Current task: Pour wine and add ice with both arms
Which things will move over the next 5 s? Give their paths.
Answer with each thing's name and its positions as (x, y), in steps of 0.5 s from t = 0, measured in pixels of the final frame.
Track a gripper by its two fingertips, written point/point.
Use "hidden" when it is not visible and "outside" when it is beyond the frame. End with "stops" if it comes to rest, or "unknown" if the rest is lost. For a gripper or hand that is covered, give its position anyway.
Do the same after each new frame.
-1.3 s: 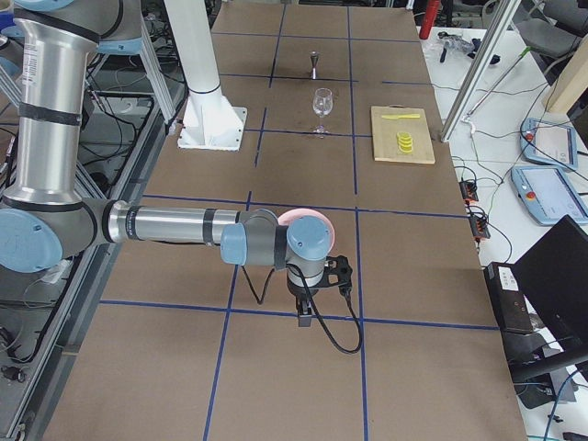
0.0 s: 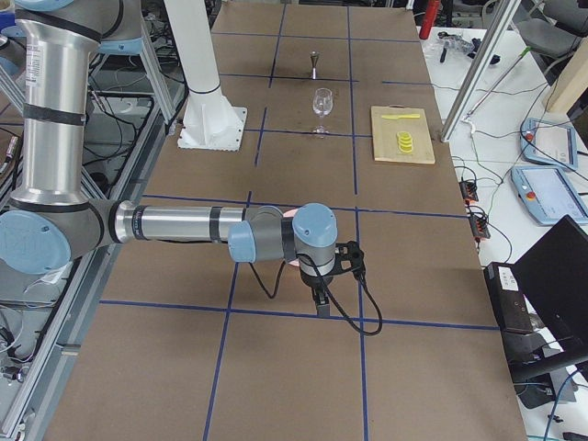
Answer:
robot's left gripper: outside outside outside outside outside/(332, 3) (341, 10)/(331, 18) (331, 32)/(324, 40) (320, 46)/(316, 55) (315, 54)/(312, 63) (314, 61)/(311, 70) (313, 68)/(311, 77)
robot's right gripper: (314, 280)/(321, 311) (319, 278)/(328, 309) (320, 278)/(329, 309) (320, 278)/(329, 309) (322, 270)/(330, 301) stops

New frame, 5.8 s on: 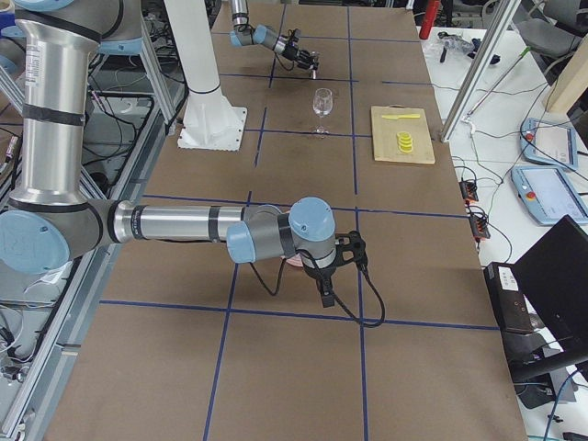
steel jigger: (314, 65) (314, 64) (315, 63) (316, 61) (317, 63) (319, 68) (319, 71) (319, 73) (320, 75) (323, 75) (326, 75)
robot's left gripper: (316, 68)/(315, 73) (316, 69)/(315, 72) (316, 68)/(315, 70) (317, 65)/(316, 67) (321, 68)/(319, 71) (322, 75)/(320, 78) (324, 84)/(322, 88) (326, 83)/(323, 88) (330, 80)/(328, 85) stops

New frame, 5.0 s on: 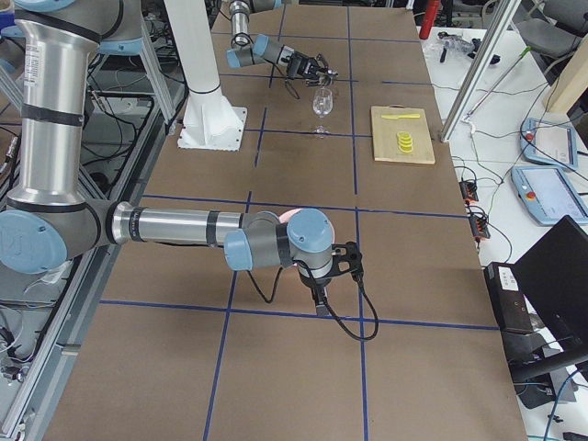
steel jigger: (326, 75) (328, 74) (329, 73) (329, 70) (329, 66) (329, 58) (325, 52) (321, 47) (318, 43) (318, 47) (319, 52)
robot's left gripper: (334, 81)/(332, 85) (334, 78)/(332, 83) (335, 76)/(333, 80) (335, 73)/(333, 77) (337, 67)/(335, 71) (334, 62)/(333, 67) (327, 53)/(325, 57) (322, 47)/(320, 51) (321, 50)/(319, 53) (321, 57)/(319, 60) (321, 59)/(319, 62)

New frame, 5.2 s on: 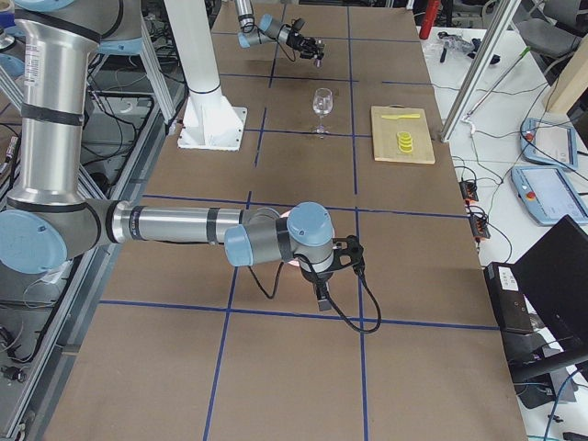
steel jigger: (319, 53) (316, 58) (313, 61) stops
robot's left gripper: (321, 60)/(319, 62) (318, 64)/(317, 66) (314, 67)/(313, 69) (313, 71)/(312, 73) (313, 71)/(312, 73) (313, 71)/(312, 73) (313, 71)/(312, 73) (313, 70)/(311, 73) (315, 63)/(311, 70) (316, 56)/(312, 64) (319, 49)/(314, 57)

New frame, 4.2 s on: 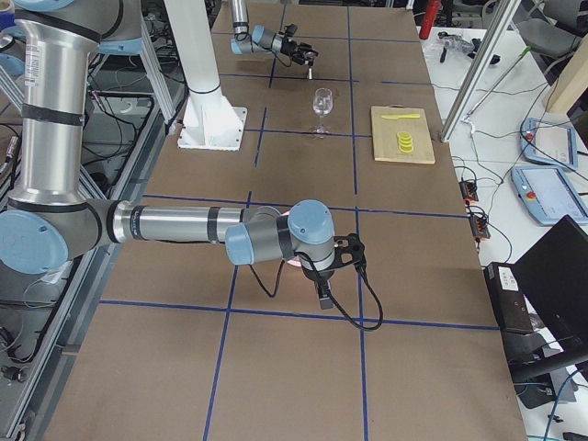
robot's left gripper: (315, 59)/(311, 68) (316, 53)/(312, 61) (323, 47)/(318, 56) (340, 40)/(333, 50) (355, 24)/(347, 37) outside/(353, 9) outside outside/(330, 1) outside/(322, 1) stops
robot's right gripper: (319, 271)/(326, 302) (319, 271)/(326, 303) (320, 271)/(326, 303) (320, 270)/(327, 302) (320, 270)/(327, 301) (321, 270)/(328, 301) (321, 269)/(328, 301) (321, 270)/(328, 301) (323, 264)/(330, 295) (325, 228)/(331, 256) (321, 209)/(324, 235)

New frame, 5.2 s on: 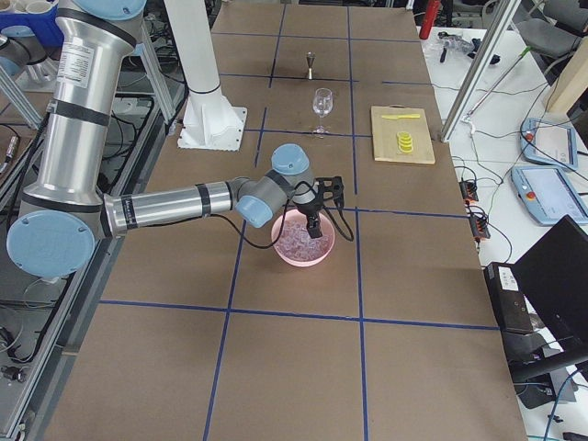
clear ice cube: (299, 243) (299, 243) (299, 243) (299, 242) (301, 234) (304, 223) (316, 182) (328, 141) (323, 104) (319, 94) (317, 88)
robot's right gripper: (317, 212)/(318, 236) (308, 222)/(306, 240) (306, 226)/(304, 242) (306, 229)/(304, 244) (306, 233)/(306, 239) (308, 217)/(308, 223) (320, 176)/(321, 181) (332, 135)/(333, 140) (324, 101)/(324, 106) (320, 87)/(320, 91) (316, 84)/(317, 88)

